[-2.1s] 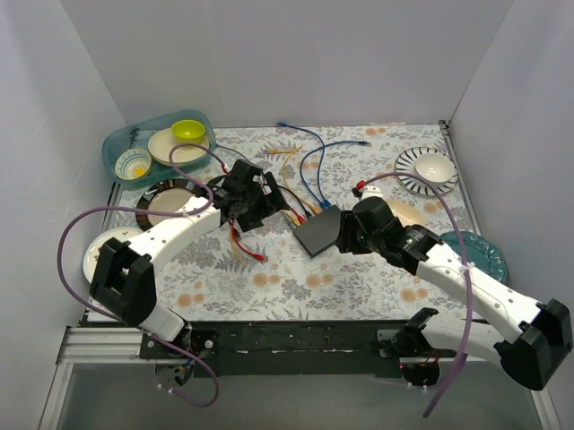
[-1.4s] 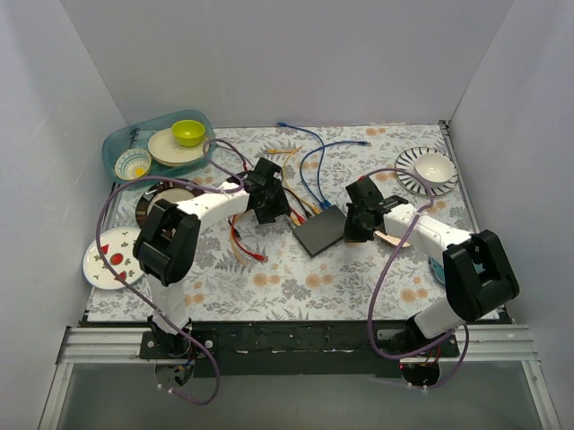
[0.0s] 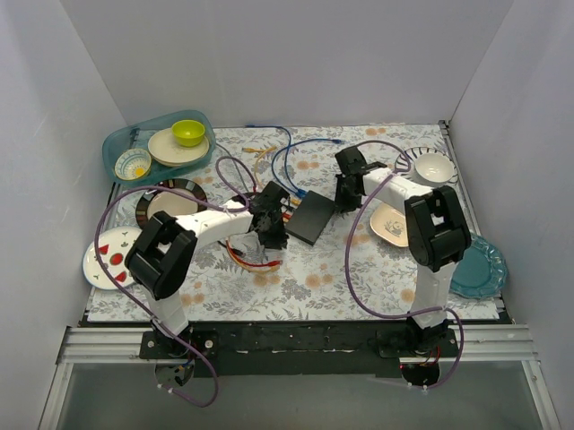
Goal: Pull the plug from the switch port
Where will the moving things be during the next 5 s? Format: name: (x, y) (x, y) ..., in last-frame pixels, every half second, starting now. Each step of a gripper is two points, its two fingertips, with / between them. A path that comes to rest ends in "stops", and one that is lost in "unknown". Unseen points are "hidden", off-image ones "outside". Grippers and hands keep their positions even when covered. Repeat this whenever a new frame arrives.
black network switch: (311, 217) (311, 217) (311, 217) (315, 217) (322, 219) (323, 219) (323, 219) (323, 215) (327, 206) (331, 196) (332, 189)
blue ethernet cable: (283, 150) (283, 150) (283, 150) (279, 155) (272, 164) stops
blue ethernet cable: (294, 159) (294, 159) (294, 159) (285, 165) (269, 176) (268, 176) (268, 176) (268, 175) (265, 183) (266, 201) (268, 219)
yellow ethernet cable: (265, 173) (265, 173) (265, 173) (262, 182) (255, 198) (258, 201) (258, 202) (258, 200) (263, 205) (274, 220) (281, 234)
yellow ethernet cable: (248, 244) (248, 244) (249, 244) (269, 255) (301, 273) (301, 275) (301, 275) (302, 273) (320, 267) (349, 258) (367, 246)
red ethernet cable: (249, 236) (249, 236) (251, 238) (274, 250) (305, 265) (295, 268) (294, 268) (295, 266) (314, 261) (345, 250) (367, 238)
black ethernet cable: (241, 215) (241, 215) (241, 215) (247, 229) (257, 253) (258, 254) (258, 254) (259, 251) (276, 255) (310, 259) (342, 257)
grey ethernet cable: (246, 190) (246, 190) (246, 190) (247, 201) (248, 220) (248, 220) (248, 220) (249, 219) (259, 225) (280, 245) (298, 267)
cream square dish: (395, 225) (395, 225) (395, 225) (395, 225) (396, 225) (396, 225) (401, 222) (400, 223) (399, 224) (404, 217) (413, 207)
robot's left gripper: (280, 246)/(285, 245) (236, 204)/(250, 195) (236, 203)/(243, 198) (259, 234)/(262, 232) (274, 248)/(277, 247) (265, 181)/(274, 176) (301, 186)/(307, 184) (305, 192)/(311, 189) (305, 191)/(309, 189) (308, 191)/(312, 189) (307, 203)/(310, 201)
robot's right gripper: (339, 210)/(341, 210) (342, 215)/(347, 216) (343, 248)/(347, 249) (330, 241)/(334, 242) (341, 223)/(345, 224) (339, 221)/(339, 221) (333, 248)/(333, 248) (322, 240)/(322, 240) (339, 231)/(339, 231) (356, 209)/(359, 210) (356, 197)/(360, 198)

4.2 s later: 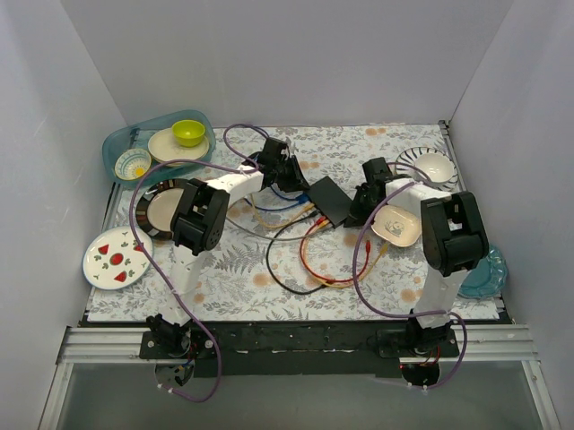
black network switch: (330, 201) (333, 192) (325, 188) (313, 186) (310, 186) (307, 188) (309, 195) (312, 197) (313, 197) (315, 197) (319, 195)
blue ethernet cable: (273, 161) (275, 163) (271, 162) (262, 161) (264, 161) (265, 164) (262, 168) (261, 168) (262, 168) (264, 168) (267, 165)
blue ethernet cable: (264, 190) (269, 211) (258, 217) (240, 214) (241, 215) (241, 218) (241, 222) (241, 220) (241, 220) (242, 219) (244, 213)
yellow ethernet cable: (267, 211) (279, 227) (273, 234) (257, 235) (257, 235) (258, 236) (264, 249) (261, 246) (257, 239) (257, 238) (255, 225)
yellow ethernet cable: (335, 264) (360, 252) (358, 242) (342, 235) (342, 236) (342, 238) (337, 249) (335, 254) stops
red ethernet cable: (329, 258) (358, 244) (358, 236) (340, 232) (340, 233) (340, 235) (334, 245) (330, 249) stops
black ethernet cable: (289, 260) (327, 259) (338, 252) (331, 242) (331, 242) (331, 244) (325, 253) (321, 257) (321, 257) (322, 257) (317, 253)
grey ethernet cable: (266, 231) (291, 257) (291, 267) (276, 267) (275, 267) (274, 269) (266, 276) (262, 276) (262, 276) (262, 275) (256, 269)
cream square dish: (397, 224) (409, 212) (413, 207) stops
robot's left gripper: (306, 191)/(310, 189) (310, 193)/(314, 190) (311, 229)/(315, 227) (294, 219)/(301, 216) (268, 173)/(274, 169) (271, 202)/(272, 202) (281, 246)/(283, 245) (253, 211)/(275, 195) (252, 186)/(268, 170) (263, 168)/(268, 164) (260, 150)/(262, 149)
robot's right gripper: (345, 225)/(345, 225) (360, 202)/(364, 203) (341, 196)/(345, 197) (331, 206)/(335, 207) (336, 210)/(340, 211) (340, 209)/(343, 211) (340, 211)/(343, 212) (343, 217)/(350, 219) (346, 223)/(354, 226) (349, 235)/(357, 237) (352, 241)/(359, 243)

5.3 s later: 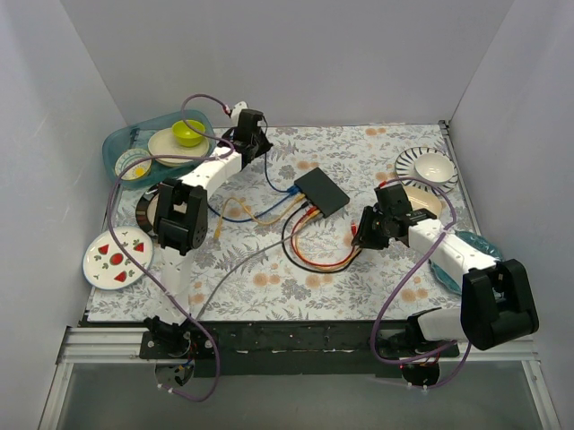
black network switch: (322, 192) (325, 201) (319, 211) (319, 211) (319, 211) (314, 211) (307, 211) (307, 211) (307, 212) (307, 220) (307, 220)
blue ethernet cable: (269, 163) (283, 192) (272, 231) (262, 242) (257, 252) (251, 256) (246, 260) (246, 260) (245, 261) (242, 266) (242, 266)
blue ethernet cable: (245, 207) (254, 226) (255, 261) (254, 263) (254, 263) (249, 265) (245, 266) (245, 266) (245, 267) (243, 271) (243, 271)
yellow ethernet cable: (252, 211) (268, 236) (286, 270) (287, 277) (287, 277) (284, 277) (280, 277) (280, 277) (279, 278) (274, 287) (274, 287)
yellow ethernet cable: (328, 248) (352, 259) (372, 259) (372, 257) (372, 257) (367, 256) (361, 254) (361, 253) (361, 254) (356, 261) (356, 261)
red ethernet cable: (322, 245) (349, 252) (367, 253) (367, 253) (367, 253) (363, 252) (357, 251) (357, 251) (356, 252) (352, 261) (352, 261)
black ethernet cable: (312, 249) (337, 262) (361, 267) (361, 267) (361, 267) (356, 267) (350, 266) (350, 266) (349, 267) (346, 274) (346, 274)
grey ethernet cable: (248, 263) (273, 278) (302, 291) (303, 291) (303, 291) (299, 294) (294, 297) (294, 297) (294, 299) (291, 311) (291, 311)
robot's left gripper: (266, 146)/(268, 145) (277, 197)/(279, 196) (267, 230)/(273, 226) (256, 204)/(269, 196) (272, 207)/(276, 205) (279, 221)/(281, 220) (264, 215)/(266, 214) (245, 214)/(246, 213) (253, 235)/(258, 230) (249, 244)/(259, 236) (247, 237)/(268, 218)
robot's right gripper: (353, 243)/(360, 245) (353, 240)/(359, 242) (356, 237)/(362, 239) (358, 225)/(364, 227) (356, 227)/(357, 227) (346, 223)/(346, 223) (337, 228)/(337, 228) (331, 172)/(331, 172) (325, 187)/(325, 187) (329, 205)/(329, 205) (307, 183)/(331, 185)

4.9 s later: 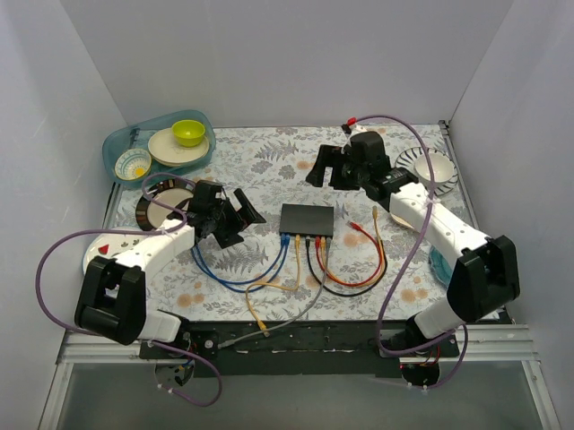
robot's left gripper: (243, 239)/(266, 220) (249, 239)/(266, 220) (248, 233)/(264, 215) (258, 239)/(270, 229) (266, 230)/(278, 220) (272, 232)/(282, 221) (276, 238)/(283, 230) (280, 238)/(285, 232) (282, 238)/(285, 233) (283, 238)/(285, 235) (282, 242)/(284, 240)
robot's right gripper: (309, 178)/(333, 180) (316, 225)/(339, 227) (318, 210)/(334, 218) (304, 196)/(310, 198) (301, 207)/(304, 208) (304, 220)/(304, 220) (302, 223)/(302, 223) stops

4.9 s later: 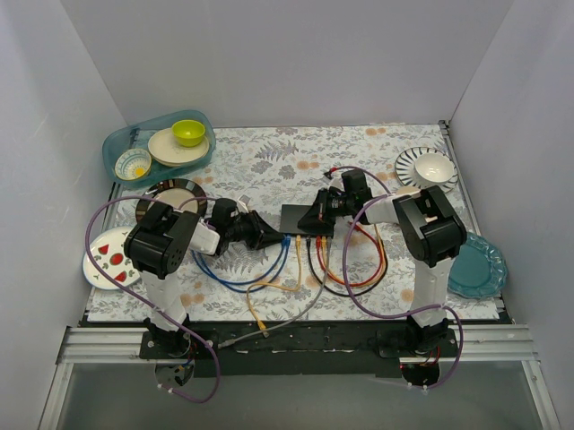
blue ethernet cable: (242, 266) (239, 275) (216, 273) stops
robot's left gripper: (283, 239)/(284, 237) (281, 251)/(282, 248) (248, 240)/(253, 236) (274, 225)/(282, 217) (285, 242)/(293, 236) (287, 242)/(293, 236) (287, 241)/(290, 238) (287, 241)/(290, 236) (288, 239)/(289, 238) (280, 245)/(281, 244) (281, 243)/(283, 242)
robot's right gripper: (299, 224)/(299, 224) (297, 224)/(297, 224) (297, 224)/(297, 224) (297, 223)/(297, 223) (297, 223)/(297, 223) (297, 223)/(297, 223) (297, 223)/(297, 223) (297, 223)/(297, 223) (297, 223)/(297, 223) (296, 225)/(296, 225) (298, 203)/(301, 205)

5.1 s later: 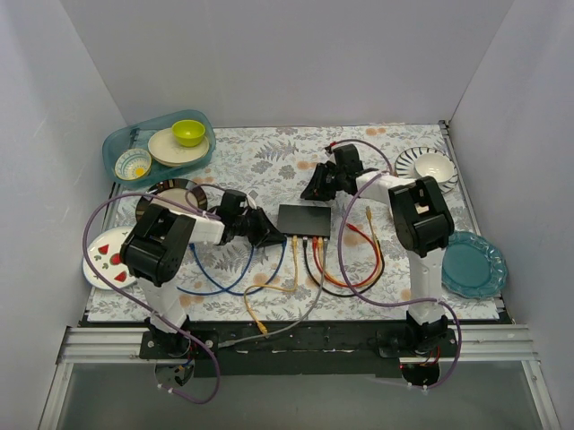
black network switch: (304, 220) (312, 220) (315, 219) stops
blue ethernet cable: (216, 276) (220, 273) (220, 273) (220, 273) (220, 273) (220, 273) (220, 273) (220, 273) (218, 274) (204, 285) (205, 297)
blue ethernet cable: (240, 274) (242, 270) (241, 269) (241, 269) (241, 269) (242, 269) (243, 268) (244, 267) (244, 269) (233, 282) (224, 284)
robot's left gripper: (283, 241)/(285, 239) (288, 236)/(290, 234) (285, 232)/(291, 227) (281, 228)/(287, 223) (284, 231)/(289, 226) (291, 236)/(296, 230) (292, 236)/(296, 230) (294, 235)/(296, 232) (293, 237)/(295, 235) (270, 244)/(272, 241) (246, 228)/(263, 209)
robot's right gripper: (302, 196)/(305, 197) (315, 205)/(317, 206) (319, 196)/(322, 197) (299, 217)/(299, 217) stops

